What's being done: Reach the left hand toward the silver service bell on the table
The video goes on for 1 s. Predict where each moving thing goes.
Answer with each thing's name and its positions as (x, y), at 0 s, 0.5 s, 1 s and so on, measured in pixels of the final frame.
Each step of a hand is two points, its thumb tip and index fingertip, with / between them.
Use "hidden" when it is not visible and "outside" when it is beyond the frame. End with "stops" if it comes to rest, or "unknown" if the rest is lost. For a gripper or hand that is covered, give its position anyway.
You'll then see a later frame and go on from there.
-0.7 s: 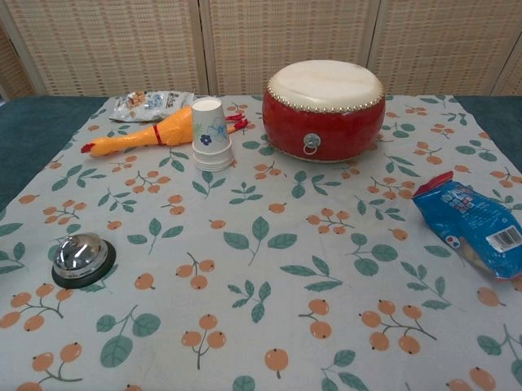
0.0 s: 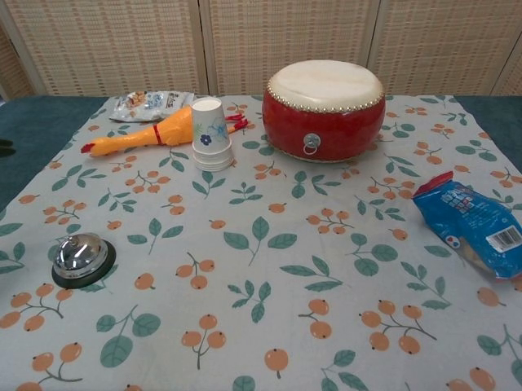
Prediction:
left robot hand: (0, 195)/(15, 152) (36, 223)/(95, 184) (70, 247)/(132, 211)

